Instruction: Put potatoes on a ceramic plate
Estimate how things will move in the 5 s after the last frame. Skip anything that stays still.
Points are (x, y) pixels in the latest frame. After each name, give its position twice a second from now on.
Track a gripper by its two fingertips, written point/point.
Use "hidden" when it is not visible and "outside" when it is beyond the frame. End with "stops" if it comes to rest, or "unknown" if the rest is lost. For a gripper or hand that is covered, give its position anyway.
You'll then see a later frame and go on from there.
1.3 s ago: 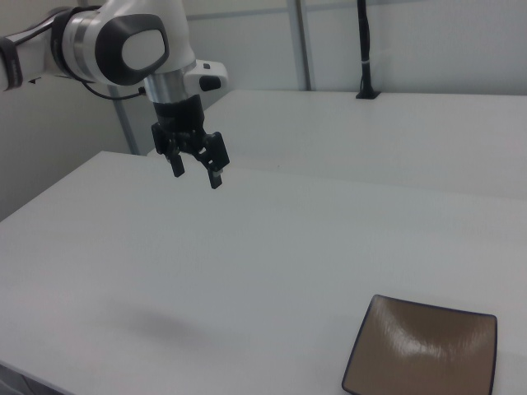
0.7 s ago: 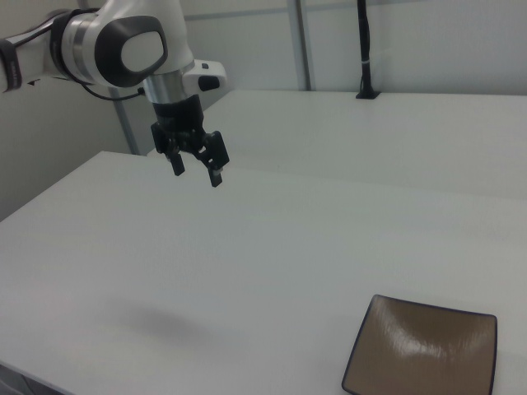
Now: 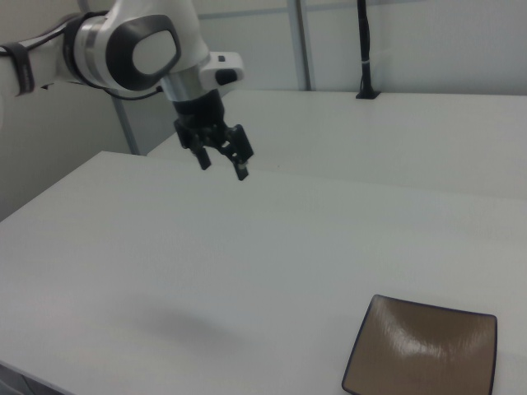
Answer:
yellow potato: hidden hidden hidden hidden hidden hidden hidden hidden hidden (525, 352) (497, 352)
gripper: (243, 178)/(209, 168) (330, 199)/(294, 190) (425, 247)/(382, 239) (497, 290)/(441, 288) outside/(503, 351) outside outside outside outside outside (494, 339)/(452, 345)

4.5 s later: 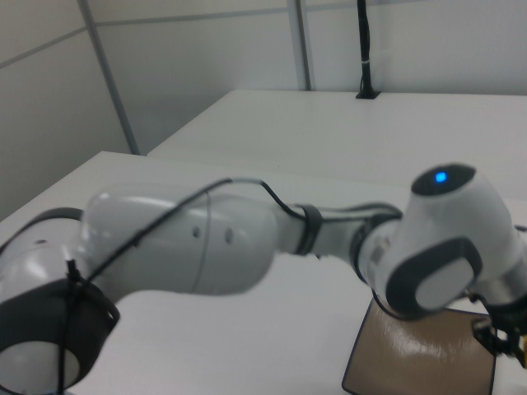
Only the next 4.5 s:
yellow potato: (525, 352) (496, 352) (467, 352) (437, 352) (421, 355) (412, 356) stops
gripper: outside (492, 340)/(450, 345) (491, 344)/(430, 350) (456, 319)/(397, 318) (376, 274)/(325, 267) (296, 235)/(251, 227) (238, 197)/(198, 189) (202, 185)/(165, 178) (197, 198)/(164, 190) (207, 191)/(175, 182)

